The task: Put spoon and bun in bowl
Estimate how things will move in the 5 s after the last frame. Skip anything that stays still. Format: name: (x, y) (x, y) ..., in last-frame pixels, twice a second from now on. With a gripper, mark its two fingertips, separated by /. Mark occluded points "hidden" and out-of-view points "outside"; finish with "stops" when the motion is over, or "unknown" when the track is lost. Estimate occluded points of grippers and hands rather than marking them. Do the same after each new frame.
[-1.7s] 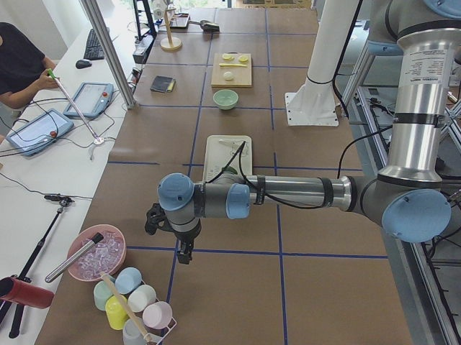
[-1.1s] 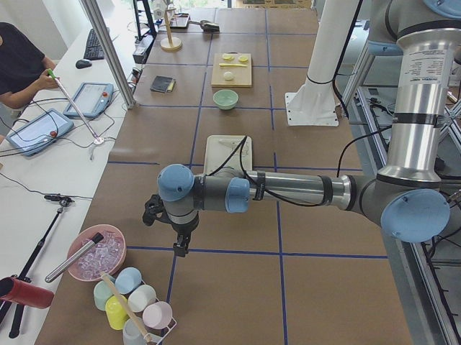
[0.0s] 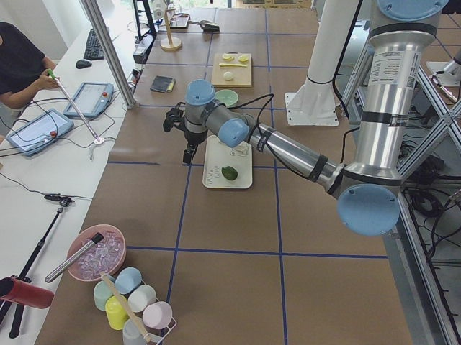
robot's left gripper: (189, 163)/(198, 145) (205, 143)/(209, 127) (216, 140)/(218, 126) (221, 147)/(222, 134) (225, 148)/(227, 137) (226, 149)/(228, 139) (227, 150)/(229, 140) (230, 150)/(232, 141) (231, 149)/(232, 142) (232, 146)/(232, 143) (231, 143)/(231, 142)
robot's right gripper: (213, 3)/outside (209, 10)/(212, 7) (213, 22)/(216, 19) (215, 33)/(218, 29) (215, 37)/(218, 33) stops

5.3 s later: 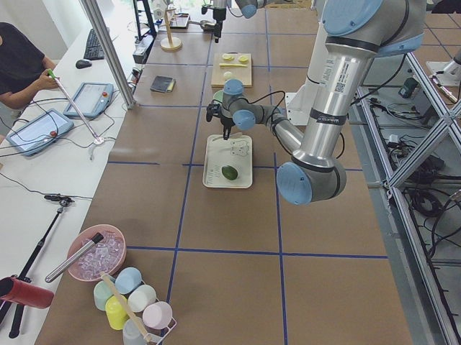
white spoon: (229, 137) (217, 118) (217, 112) (217, 108) (218, 104) (218, 102) (220, 102) stops
robot's left gripper: (226, 139)/(226, 139) (215, 122)/(215, 121) (213, 107)/(213, 106) (214, 106)/(214, 105) (214, 103)/(213, 102) (212, 99)/(212, 98) (210, 98)/(210, 97) (215, 95)/(215, 94) (221, 99)/(219, 90) (216, 99)/(214, 83) (206, 105)/(206, 90)
robot's right gripper: (217, 43)/(219, 38) (223, 59)/(225, 53) (228, 74)/(229, 67) (227, 79)/(228, 70) (227, 78)/(228, 73) (228, 75)/(229, 73) (226, 68)/(227, 67) (224, 66)/(224, 65) (224, 65)/(224, 64) (222, 66)/(223, 65) (222, 73)/(222, 72)

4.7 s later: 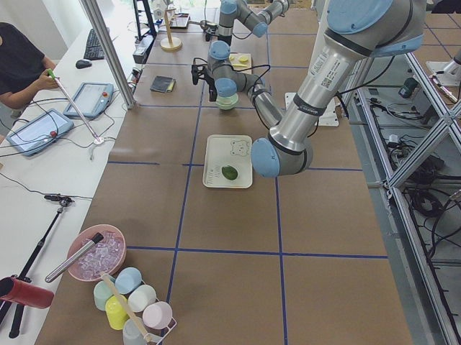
robot's left gripper: (211, 101)/(210, 85) (198, 110)/(200, 94) (185, 126)/(189, 111) (175, 144)/(182, 129) (165, 163)/(176, 148) (161, 192)/(174, 175) (170, 234)/(183, 211) (184, 248)/(194, 224) (193, 241)/(197, 215) stops
robot's right gripper: (221, 68)/(221, 67) (221, 81)/(221, 80) (221, 91)/(221, 90) (221, 92)/(222, 87) (220, 92)/(222, 85) (221, 91)/(222, 84) (221, 71)/(221, 64) (218, 42)/(217, 36) (223, 20)/(221, 13) (227, 7)/(225, 1) (231, 2)/outside

